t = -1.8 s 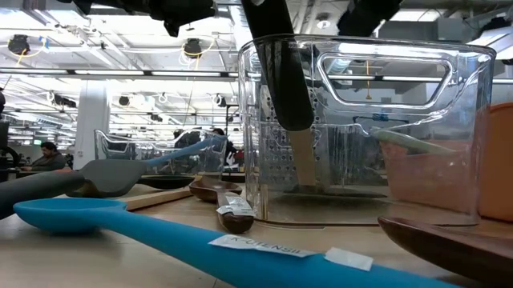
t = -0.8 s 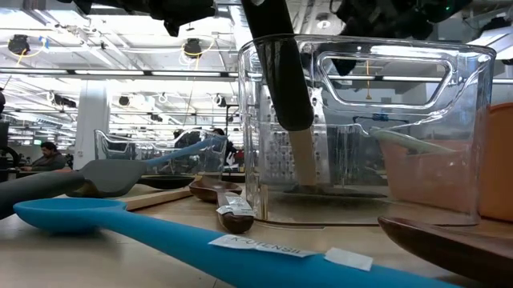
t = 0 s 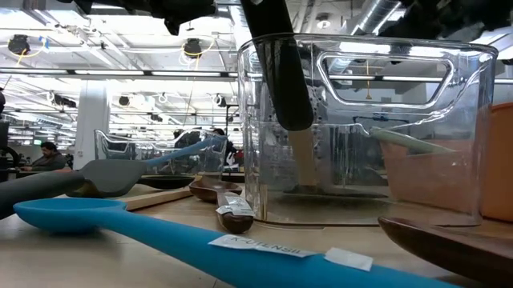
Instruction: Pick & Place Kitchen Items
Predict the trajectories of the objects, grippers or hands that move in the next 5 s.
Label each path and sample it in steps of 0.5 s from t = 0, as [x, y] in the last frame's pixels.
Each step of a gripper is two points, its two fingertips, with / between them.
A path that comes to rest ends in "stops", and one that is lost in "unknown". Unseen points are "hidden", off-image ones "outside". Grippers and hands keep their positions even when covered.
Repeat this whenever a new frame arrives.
robot's left gripper: [214, 7]/[212, 0] [213, 8]/outside [184, 62]/[183, 52] [163, 70]/[160, 63] [137, 79]/[136, 76] [155, 51]/[155, 51] [161, 21]/[161, 20] outside outside outside [88, 84]/[88, 84]

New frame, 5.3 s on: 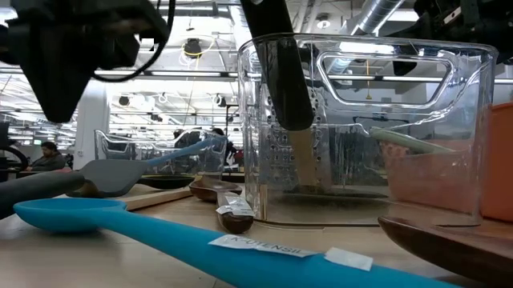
gray spatula with wooden neck: [71, 183] [71, 183] [71, 183] [71, 183] [72, 183] [73, 183] [74, 183] [83, 136] [91, 89] [100, 42] hidden
robot's left gripper: [63, 122]/[63, 122] [39, 137]/[61, 136] [60, 158]/[100, 153] [81, 182]/[119, 174] [87, 198]/[124, 188] [79, 201]/[112, 193] [73, 202]/[99, 197] [75, 199]/[84, 197] [85, 159]/[92, 156] [143, 66]/[147, 62] [207, 2]/outside
robot's right gripper: [374, 44]/[374, 44] [367, 57]/[367, 58] [363, 63]/[363, 63] stops

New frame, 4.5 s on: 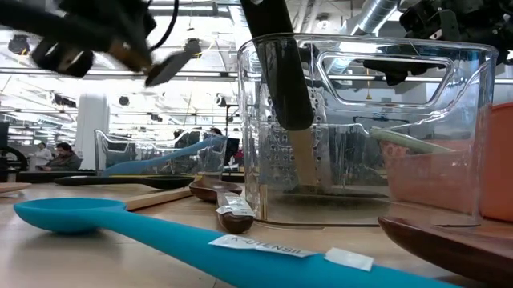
gray spatula with wooden neck: [100, 42] hidden hidden hidden hidden hidden [314, 15] [303, 31] [303, 49] [306, 58] [309, 90]
robot's left gripper: [143, 66]/[147, 62] [207, 2]/outside outside outside outside [319, 1]/outside [322, 15]/[327, 9] [280, 50]/[288, 44] [287, 57]/[294, 52] [291, 61]/[299, 56] [293, 63]/[310, 51]
robot's right gripper: [363, 63]/[363, 63] [362, 60]/[362, 60] [362, 60]/[362, 60] [364, 57]/[364, 57] [369, 55]/[369, 55] stops

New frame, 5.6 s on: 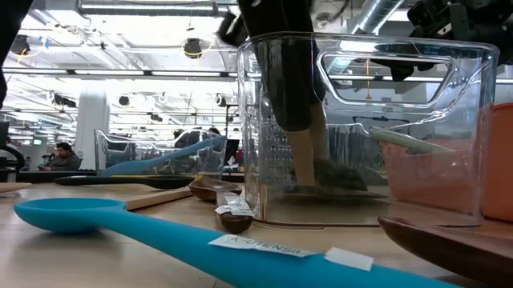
robot's left gripper: [310, 5]/outside outside outside outside outside [137, 19]/[137, 19] [121, 58]/[121, 58] [150, 50]/[150, 49] [184, 75]/[184, 75] [186, 89]/[186, 89] [187, 88]/[187, 88]
robot's right gripper: [369, 58]/[369, 58] [369, 57]/[369, 57] [369, 57]/[369, 57] [369, 57]/[369, 57] [369, 57]/[369, 57] [369, 61]/[368, 61] [359, 75]/[359, 75] [348, 67]/[348, 67] stops

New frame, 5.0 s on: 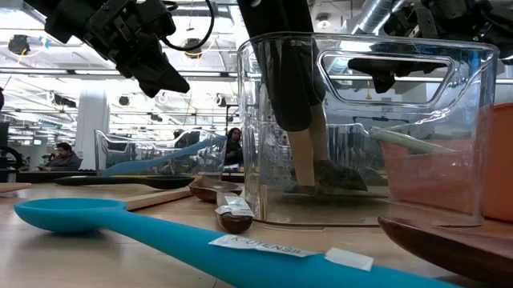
robot's left gripper: [187, 88]/[187, 88] [187, 88]/[187, 88] [188, 60]/[188, 60] [195, 20]/[195, 20] outside outside outside [205, 11]/[205, 11] [195, 43]/[195, 43] [161, 79]/[161, 79] [168, 107]/[168, 107]

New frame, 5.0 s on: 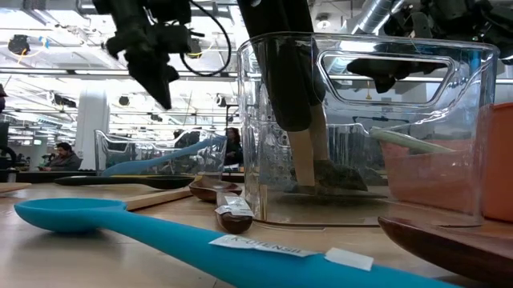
black spoon: [127, 181] [127, 181] [127, 181] [127, 181] [127, 181] [127, 181] [126, 181] [123, 181] [123, 167] [125, 141] [144, 89]
robot's left gripper: [168, 107]/[168, 107] [160, 106]/[160, 106] [134, 136]/[134, 136] [135, 138]/[135, 138] [130, 150]/[130, 150] [143, 148]/[138, 152] [141, 168]/[134, 171] [138, 186]/[131, 190] [134, 188]/[132, 189] [140, 157]/[139, 157] [161, 79]/[160, 78]

